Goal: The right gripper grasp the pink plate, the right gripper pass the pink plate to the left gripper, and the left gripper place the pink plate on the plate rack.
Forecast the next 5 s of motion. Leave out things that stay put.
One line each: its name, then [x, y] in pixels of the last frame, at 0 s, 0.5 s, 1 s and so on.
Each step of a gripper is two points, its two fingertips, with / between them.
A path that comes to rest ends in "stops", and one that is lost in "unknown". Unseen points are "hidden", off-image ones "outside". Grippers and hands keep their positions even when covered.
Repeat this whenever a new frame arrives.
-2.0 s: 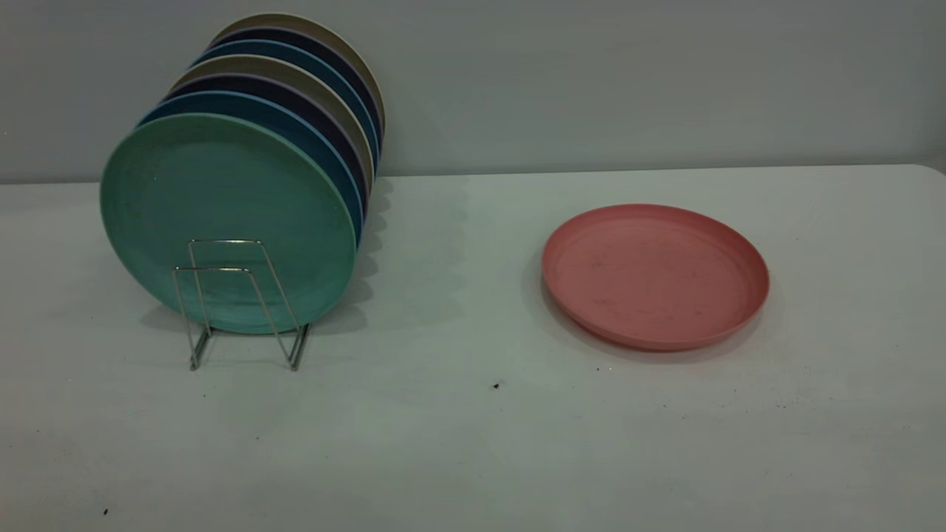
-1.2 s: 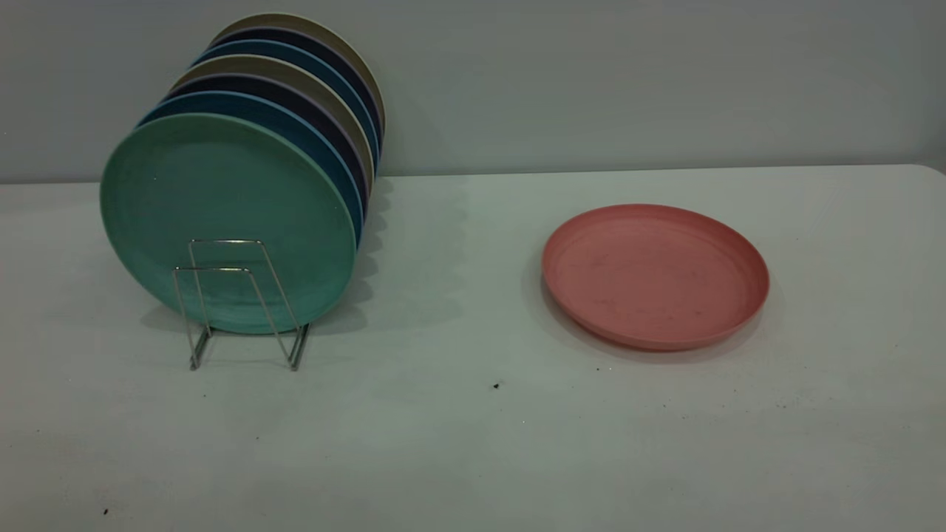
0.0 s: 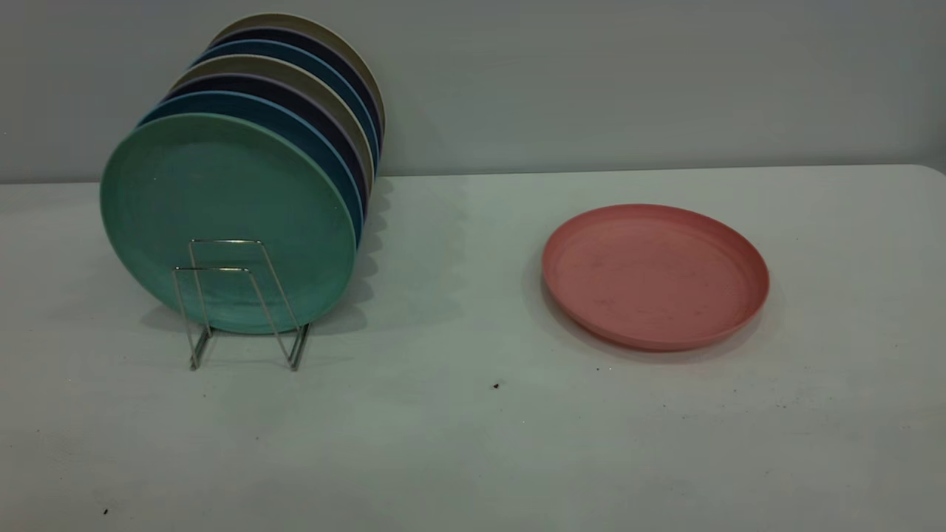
pink plate: [655, 276] [655, 276] [655, 276] [655, 276] [655, 276] [655, 276] [655, 276] [646, 304] [654, 304] [626, 294] [550, 312]
robot's left gripper: outside outside outside [42, 126]/[86, 78] [43, 125]/[87, 76] [46, 128]/[89, 78] [52, 133]/[93, 82] [58, 138]/[97, 85] [90, 172]/[128, 118] [221, 252]/[250, 201] [262, 271]/[284, 222]
robot's right gripper: outside outside [864, 79]/[899, 88] [794, 181]/[824, 197] [790, 256]/[812, 273] [769, 261]/[790, 278] [732, 281]/[755, 295] [737, 294]/[738, 294] [741, 287]/[742, 287] [709, 279]/[710, 280] [642, 291]/[643, 291]

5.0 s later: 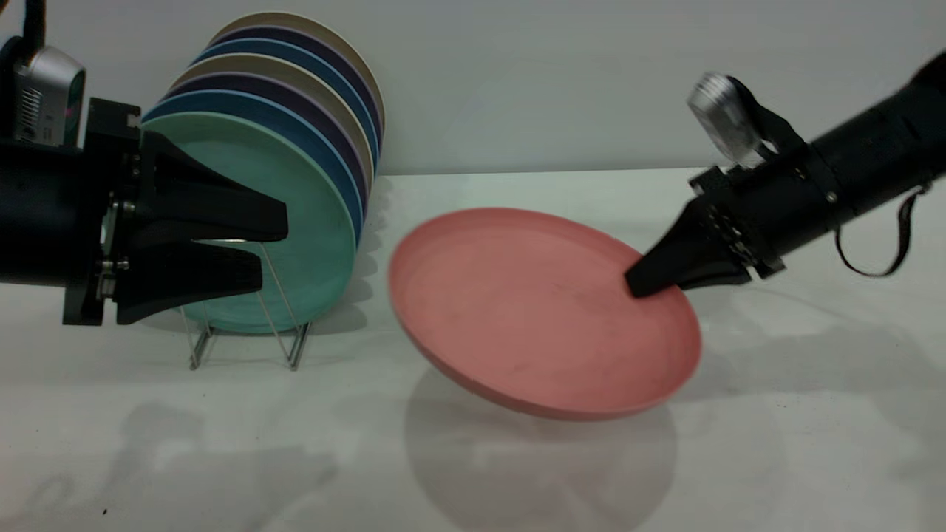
pink plate: [544, 313] [486, 303] [429, 293] [371, 292] [333, 323] [306, 364] [278, 317] [161, 214] [136, 148] [128, 91] [160, 124]
robot's left gripper: [262, 272]/[284, 223] [260, 273]/[283, 226] [260, 273]/[283, 226] [262, 269]/[280, 232] [257, 274]/[262, 267] [231, 311]/[237, 309] [250, 207]/[253, 214] [161, 104]/[159, 116] outside outside [172, 25]/[171, 36]
robot's right gripper: [636, 288]/[636, 288] [596, 244]/[597, 244] [557, 248]/[558, 248] [487, 243]/[489, 244] [478, 228]/[495, 244] [658, 191]/[679, 226] [756, 301]/[793, 319] [762, 289]/[801, 306] [759, 286]/[798, 304] stops

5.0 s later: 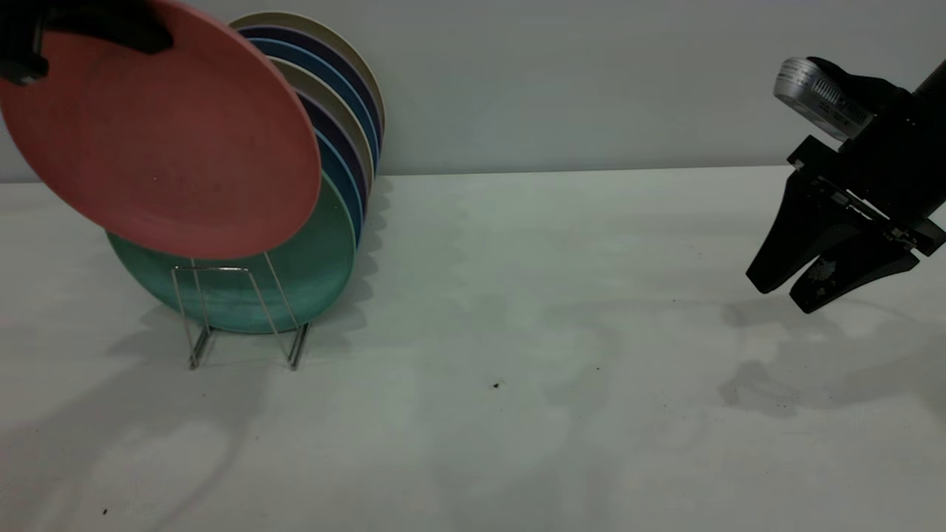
pink plate: [160, 124] [177, 179] [202, 221] [220, 251] stops
robot's left gripper: [172, 25]/[171, 36] [191, 84]/[190, 95] [197, 102]/[197, 123] [181, 74]/[181, 117] outside outside outside outside outside outside outside
robot's right gripper: [756, 283]/[794, 302] [756, 283]/[794, 302] [756, 284]/[794, 302] [756, 283]/[795, 302] [769, 294]/[809, 305] [914, 217]/outside outside outside outside outside outside

